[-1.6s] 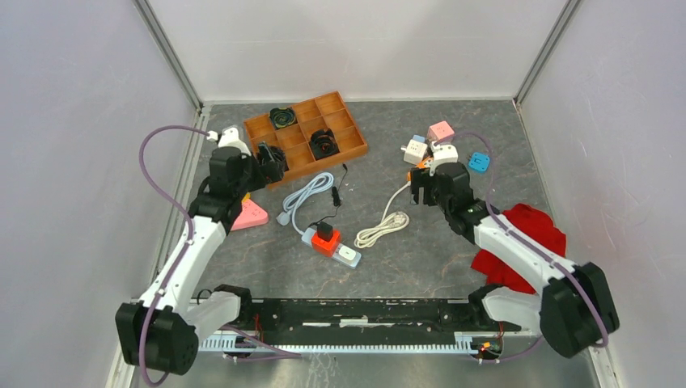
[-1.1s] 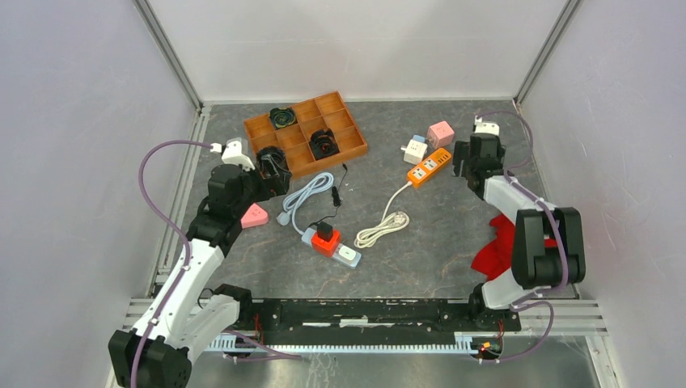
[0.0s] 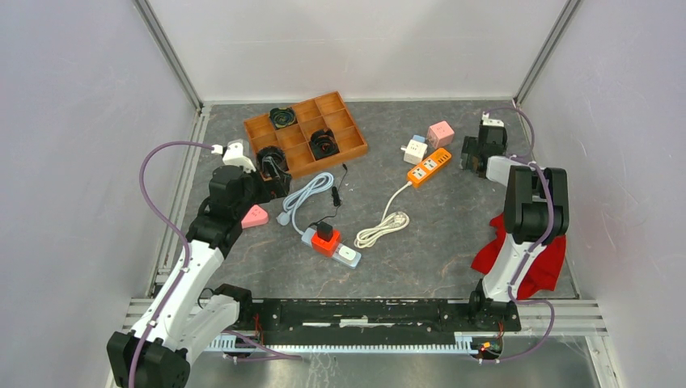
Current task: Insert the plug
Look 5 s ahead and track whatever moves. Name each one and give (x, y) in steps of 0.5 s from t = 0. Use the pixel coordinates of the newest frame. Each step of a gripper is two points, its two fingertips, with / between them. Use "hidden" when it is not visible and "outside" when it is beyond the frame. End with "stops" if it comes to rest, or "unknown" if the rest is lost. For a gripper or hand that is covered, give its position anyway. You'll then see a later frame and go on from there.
blue plug adapter: hidden hidden hidden (382, 156) (365, 171) (357, 179) (356, 182) (356, 184) (356, 190) (351, 207) (350, 219)
robot's left gripper: (262, 181)/(289, 175) (262, 181)/(289, 175) (264, 182)/(291, 176) (292, 176)/(312, 172) (328, 182)/(342, 182) (338, 189)/(350, 187) (344, 188)/(351, 186) (349, 187)/(349, 187) (334, 188)/(348, 189) (338, 178)/(351, 182) (340, 195)/(349, 197)
robot's right gripper: (468, 164)/(490, 167) (468, 164)/(486, 167) (453, 156)/(470, 156) (391, 164)/(405, 155) (362, 182)/(374, 169) (354, 193)/(366, 179) (353, 196)/(364, 181) (354, 196)/(365, 182) (356, 199)/(366, 183) (356, 227)/(356, 206) (357, 234)/(355, 213)

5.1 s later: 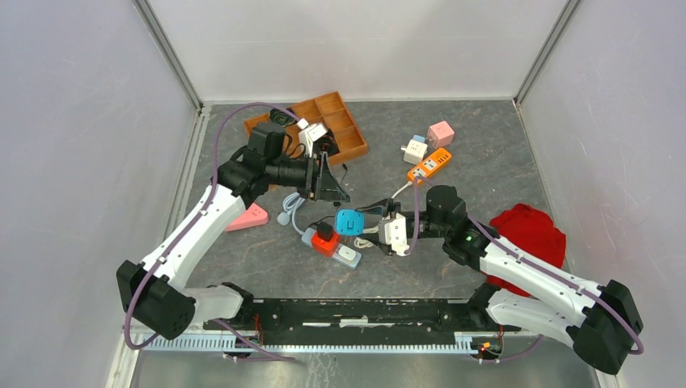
blue plug adapter: (349, 222) (348, 219) (347, 218) (315, 184) (295, 162) hidden hidden hidden (230, 169) stops
robot's left gripper: (341, 197)/(350, 199) (345, 203)/(351, 206) (348, 206)/(349, 207) (330, 184)/(332, 184) (264, 148)/(267, 147) (224, 156)/(227, 154) (221, 168)/(224, 166) (224, 165)/(227, 163) stops
robot's right gripper: (357, 234)/(355, 213) (355, 229)/(354, 208) (354, 228)/(353, 207) (359, 219)/(370, 183) (372, 191)/(399, 171) (372, 195)/(399, 175) stops

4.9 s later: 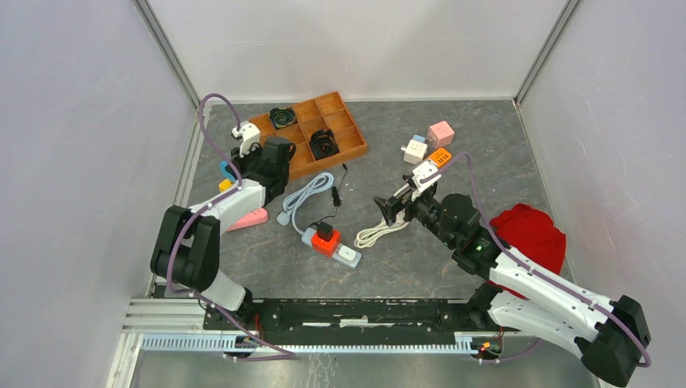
blue plug adapter: (230, 169) (232, 168) (233, 166) (260, 160) (286, 157) (284, 159) (282, 160) hidden hidden hidden (232, 166)
robot's left gripper: (228, 166)/(230, 165) (228, 166)/(231, 165) (230, 165)/(233, 164) (247, 143)/(249, 140) (275, 152)/(278, 149) (279, 154)/(281, 152) (271, 155)/(273, 152) (237, 153)/(239, 151) (224, 169)/(227, 168) (227, 169)/(230, 167) (229, 167)/(232, 165)
robot's right gripper: (375, 197)/(401, 177) (376, 196)/(402, 175) (373, 200)/(398, 180) (348, 190)/(367, 177) (297, 183)/(317, 164) (289, 164)/(304, 154) (298, 171)/(300, 169) (319, 194)/(344, 170) (339, 199)/(367, 175) (348, 197)/(378, 174) (351, 197)/(381, 174)

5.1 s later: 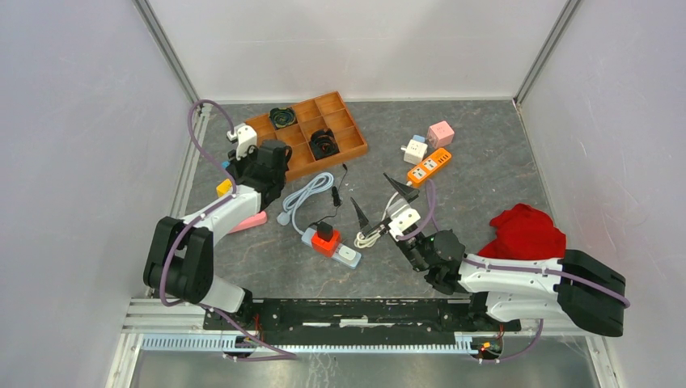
blue plug adapter: (232, 167) (230, 168) (229, 168) (228, 168) (227, 168) (226, 168) hidden hidden (290, 158) (332, 199) (335, 209)
robot's left gripper: (228, 167)/(231, 165) (226, 169)/(229, 167) (224, 170)/(227, 168) (224, 170)/(227, 168) (222, 168)/(225, 166) (221, 168)/(224, 167) (223, 171)/(226, 169) (226, 159)/(229, 157) (281, 149)/(284, 149) (331, 193)/(332, 196) (335, 207)/(335, 211)
robot's right gripper: (351, 197)/(381, 174) (351, 197)/(381, 174) (352, 196)/(382, 173) (352, 196)/(383, 173) (352, 197)/(383, 173) (352, 197)/(383, 173) (352, 197)/(382, 173) (348, 198)/(377, 175) (335, 172)/(359, 149) (333, 193)/(336, 164) (340, 210)/(338, 192)

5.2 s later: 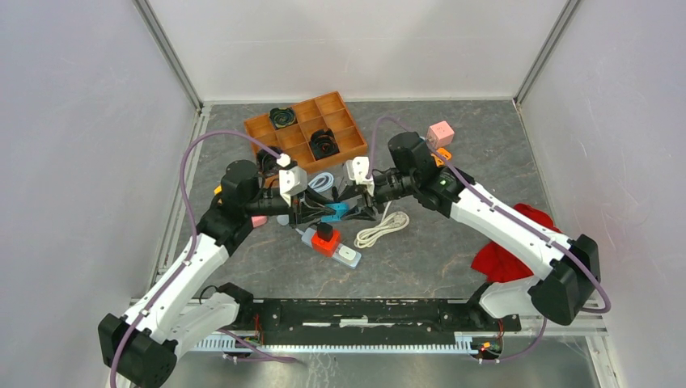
blue plug adapter: (336, 212) (337, 211) (338, 210) (338, 206) (336, 198) (334, 193) (341, 185) (349, 171) (343, 172) (345, 176) (363, 182)
yellow cube adapter: (225, 193) (225, 193) (225, 193) (225, 193) (225, 193) (225, 193) (225, 193) hidden (232, 196) (234, 195) (242, 191)
robot's left gripper: (335, 206)/(335, 209) (335, 203)/(336, 208) (334, 196)/(336, 224) (338, 198)/(336, 229) (338, 201)/(336, 227) (338, 196)/(340, 207) (340, 198)/(342, 212) (288, 161)/(315, 169) (202, 194)/(223, 171) (212, 197)/(232, 177) (227, 193)/(243, 179)
robot's right gripper: (341, 218)/(338, 200) (335, 209)/(335, 208) (342, 206)/(342, 202) (340, 208)/(339, 204) (335, 195)/(335, 191) (339, 192)/(340, 188) (343, 194)/(343, 190) (352, 170)/(354, 167) (349, 171)/(351, 168) (344, 172)/(346, 170) (371, 179)/(373, 178)

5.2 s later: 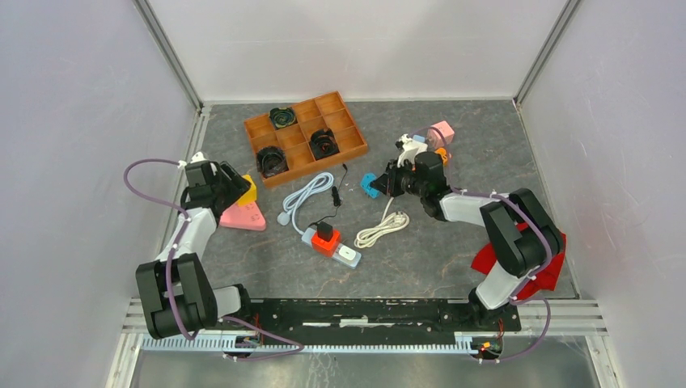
blue plug adapter: (371, 185) (368, 183) (363, 178) (347, 173) (327, 159) (321, 155) (320, 154) (311, 154) (299, 159) (285, 168) (273, 174)
robot's left gripper: (235, 195)/(249, 183) (237, 199)/(252, 186) (235, 202)/(251, 188) (244, 166)/(260, 155) (294, 161)/(304, 163) (308, 163)/(312, 166) (309, 162)/(310, 163) (263, 155)/(282, 148) (225, 189)/(242, 172) (231, 191)/(243, 178) (241, 194)/(246, 186)
robot's right gripper: (372, 183)/(374, 183) (375, 188)/(377, 187) (374, 178)/(376, 178) (347, 173)/(349, 172) (329, 154)/(330, 153) (325, 154)/(326, 153) (325, 152)/(326, 151) (324, 152)/(325, 152) (299, 158)/(302, 157) (288, 163)/(290, 162) (275, 172)/(278, 171)

